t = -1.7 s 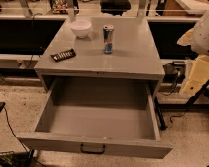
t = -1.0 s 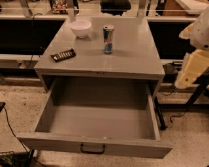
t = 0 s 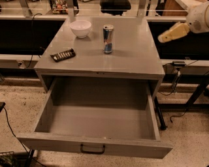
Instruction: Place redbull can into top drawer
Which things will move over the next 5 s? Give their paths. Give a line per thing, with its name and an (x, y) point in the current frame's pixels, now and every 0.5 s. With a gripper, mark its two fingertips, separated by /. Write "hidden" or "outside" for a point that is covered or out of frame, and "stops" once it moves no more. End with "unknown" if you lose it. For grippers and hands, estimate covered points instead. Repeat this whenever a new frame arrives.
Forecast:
blue and silver Red Bull can: (108, 39) (108, 39) (108, 39) (108, 39) (108, 39) (108, 39) (108, 39) (108, 39) (108, 39) (108, 38) (113, 27)
robot gripper with yellow fingers: (159, 39)/(173, 27) (141, 23)/(160, 13) (133, 19)/(154, 7) (128, 23)/(151, 6) (120, 31)/(142, 12) (110, 42)/(130, 23) (103, 44)/(120, 26) (97, 40)/(112, 24) (97, 35)/(106, 25) (99, 29)/(104, 24) (104, 16)/(108, 11)

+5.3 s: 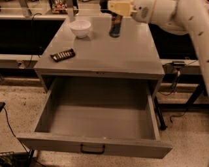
blue and silver Red Bull can: (117, 19) (134, 40) (140, 47) (137, 55) (132, 66) (132, 64) (129, 68) (124, 77) (119, 86) (120, 96) (119, 105)
robot gripper with yellow fingers: (109, 5)/(113, 0) (125, 27)/(127, 22) (131, 34)/(132, 30) (128, 44)/(130, 38) (121, 57)/(125, 51) (122, 55)/(126, 48) (119, 59)/(123, 53) (115, 70)/(118, 63) (110, 82)/(112, 74) (111, 91)/(113, 84) (110, 100)/(112, 92)

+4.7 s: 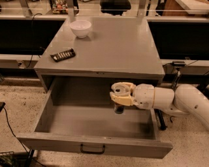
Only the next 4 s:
blue and silver Red Bull can: (120, 99) (119, 107) (118, 111) (118, 112) (117, 117) (121, 123) (137, 131) (133, 130) (134, 129)
robot gripper with yellow fingers: (111, 94)/(112, 86) (110, 103)/(111, 95) (110, 106)/(111, 98) (109, 108)/(110, 100) (108, 113)/(110, 99) (108, 120)/(111, 96) (111, 127)/(116, 91) (118, 126)/(121, 88) (134, 126)/(134, 84)

